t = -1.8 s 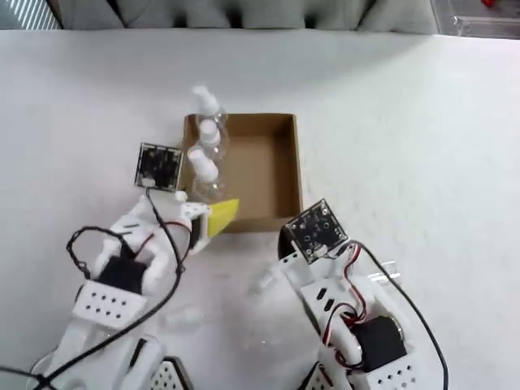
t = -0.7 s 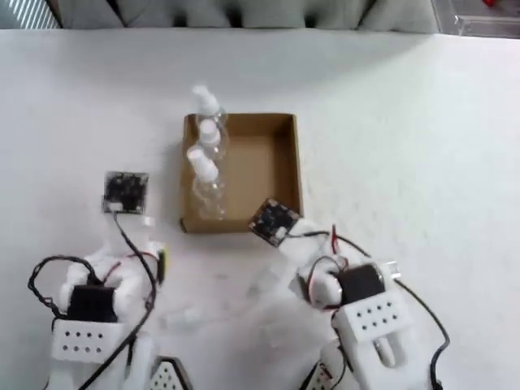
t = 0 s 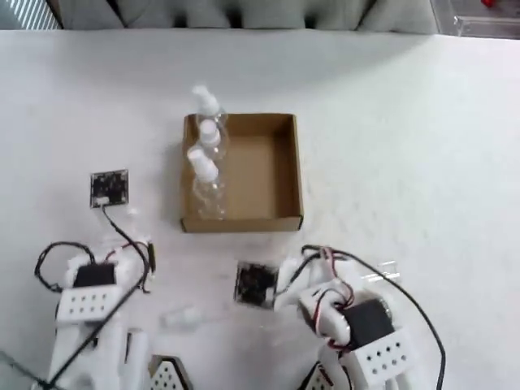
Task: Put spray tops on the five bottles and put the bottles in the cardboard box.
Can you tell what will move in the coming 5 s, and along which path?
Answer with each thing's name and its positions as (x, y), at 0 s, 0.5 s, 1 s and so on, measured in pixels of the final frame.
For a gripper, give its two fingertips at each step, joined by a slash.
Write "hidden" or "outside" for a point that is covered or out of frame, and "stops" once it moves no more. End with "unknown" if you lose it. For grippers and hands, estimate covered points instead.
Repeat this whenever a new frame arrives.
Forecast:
white spray top with tube: hidden (268, 279) (268, 279) (268, 279) hidden hidden hidden hidden hidden (148, 236) (148, 236)
white spray top with tube: (188, 319) (188, 319) (188, 319) (188, 319) (188, 319) (188, 319) (188, 319) (183, 319) (178, 319) (177, 319) hidden
left gripper: (132, 244)/(150, 244) (135, 251)/(153, 249) (135, 251)/(153, 249) (135, 251)/(153, 249) (118, 253)/(134, 252) (89, 256)/(104, 256) (60, 258)/(73, 260) (39, 261)/(52, 260) (19, 264)/(31, 260) (10, 267)/(23, 262) (8, 268)/(20, 263)
right gripper: (290, 297)/(303, 262) (273, 304)/(279, 256) (265, 306)/(268, 259) (261, 301)/(262, 270) (241, 291)/(244, 270) (209, 281)/(216, 259) (176, 271)/(187, 249) (157, 260)/(171, 238) (137, 248)/(154, 228) (173, 279)/(184, 251) (187, 304)/(193, 269)

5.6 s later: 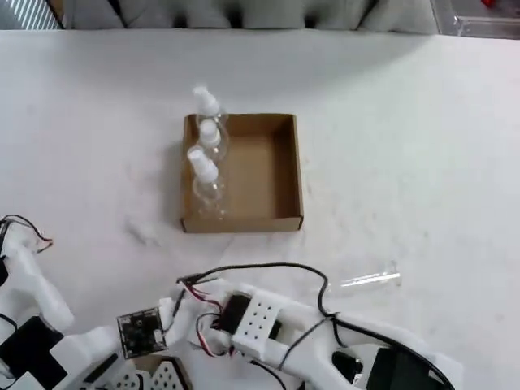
white spray top with tube: (148, 236) (148, 236) (150, 236) (153, 233) (156, 227) (159, 221) stops
left gripper: (8, 268)/(20, 263) (8, 268)/(20, 263) (8, 268)/(20, 263) (16, 265)/(29, 261) (30, 261)/(43, 258) (45, 257)/(58, 254) (70, 262)/(84, 258) stops
right gripper: (175, 322)/(178, 281) (164, 315)/(171, 283) (147, 277)/(163, 250) (154, 246)/(177, 222) (179, 233)/(205, 212) (208, 223)/(239, 203) (318, 240)/(339, 225) (351, 286)/(354, 253) (338, 288)/(338, 246) (332, 291)/(329, 238) (333, 292)/(330, 242)

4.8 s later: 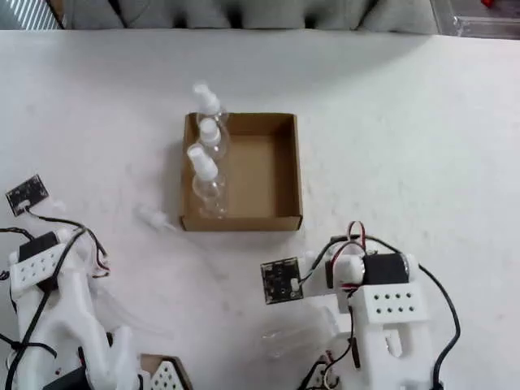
clear plastic bottle: hidden hidden hidden hidden hidden hidden (461, 253) (470, 257) (477, 260) (480, 261) (481, 262)
right gripper: (335, 291)/(331, 239) (331, 295)/(329, 248) (328, 298)/(327, 257) (329, 297)/(327, 257) (335, 291)/(331, 260) (385, 275)/(396, 254) (435, 260)/(460, 248) (456, 260)/(483, 249) (466, 263)/(489, 247) (469, 265)/(490, 247) (470, 266)/(491, 247)

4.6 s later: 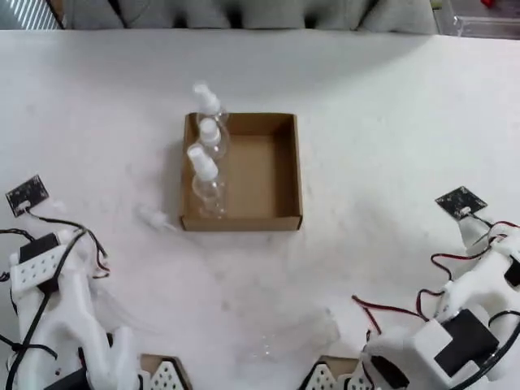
white spray top with tube: (99, 292) (99, 292) (99, 292) (99, 292) (99, 292) (99, 292) (99, 289) (99, 288) hidden hidden (83, 180)
clear plastic bottle: (480, 262) (481, 262) (482, 263) (484, 264) (485, 266) (486, 266) (486, 266) (486, 266) (486, 265) (472, 250) (401, 186)
left gripper: (71, 260)/(86, 257) (71, 260)/(86, 257) (70, 261)/(87, 257) (66, 263)/(89, 258) (62, 265)/(91, 259) (63, 264)/(94, 257) (70, 258)/(99, 249) (76, 249)/(102, 238) (80, 220)/(100, 211) (82, 193)/(99, 186) (76, 176)/(97, 169)
right gripper: (470, 266)/(490, 247) (471, 266)/(491, 247) (471, 267)/(492, 249) (471, 268)/(494, 251) (471, 269)/(496, 253) (471, 270)/(497, 254) (470, 271)/(495, 254) (469, 271)/(494, 254) (468, 269)/(495, 254) (452, 254)/(483, 241) (377, 181)/(420, 178)

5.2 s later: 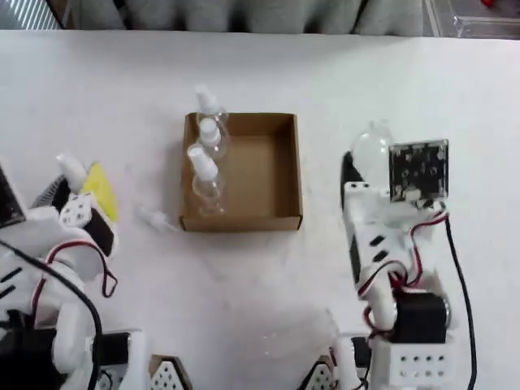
white spray top with tube: (83, 180) (53, 132) (95, 90) (127, 93) (146, 110) (159, 102) (178, 118) (194, 150) (203, 180) (209, 198) (213, 197)
clear plastic bottle: (373, 161) (276, 192) (232, 219) (225, 225) (225, 225) (225, 225) (224, 226) (224, 230) (227, 235) stops
left gripper: (73, 169)/(97, 162) (30, 118)/(65, 106) (74, 76)/(114, 60) (109, 78)/(146, 64) (129, 93)/(165, 82) (144, 86)/(179, 77) (163, 102)/(195, 95) (180, 135)/(211, 132) (190, 167)/(221, 167) (198, 190)/(236, 196) (198, 201)/(255, 219)
right gripper: (348, 152)/(395, 153) (251, 192)/(298, 167) (208, 223)/(246, 189) (201, 230)/(237, 196) (201, 230)/(237, 196) (201, 230)/(237, 196) (199, 231)/(236, 197) (198, 236)/(234, 199) (198, 243)/(232, 203) (198, 248)/(232, 204) (200, 243)/(234, 202)

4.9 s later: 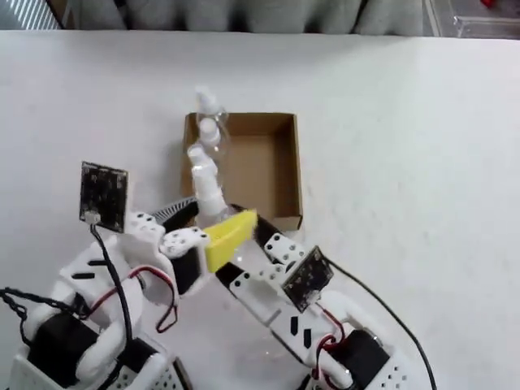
white spray top with tube: (211, 200) (231, 182) (279, 147) (297, 132) (267, 142) (269, 157) (287, 156) (294, 124) (301, 93) (295, 92) (288, 92)
clear plastic bottle: (230, 239) (238, 219) (274, 188) (283, 170) (253, 185) (241, 185) (249, 170) (265, 145) (281, 121) stops
left gripper: (201, 199)/(256, 211) (181, 208)/(240, 234) (164, 204)/(190, 205) (189, 205)/(197, 203) (226, 228)/(233, 236) (236, 229)/(243, 235) (215, 222)/(222, 222) (172, 226)/(179, 225) (128, 229)/(136, 227) (130, 230)/(139, 228) (132, 231)/(141, 229)
right gripper: (198, 247)/(232, 204) (213, 221)/(251, 192) (251, 183)/(297, 163) (262, 162)/(311, 143) (232, 179)/(281, 157) (228, 183)/(277, 164) (241, 170)/(288, 156) (255, 142)/(294, 135) (269, 115)/(300, 113) (266, 115)/(297, 112) (263, 116)/(293, 111)

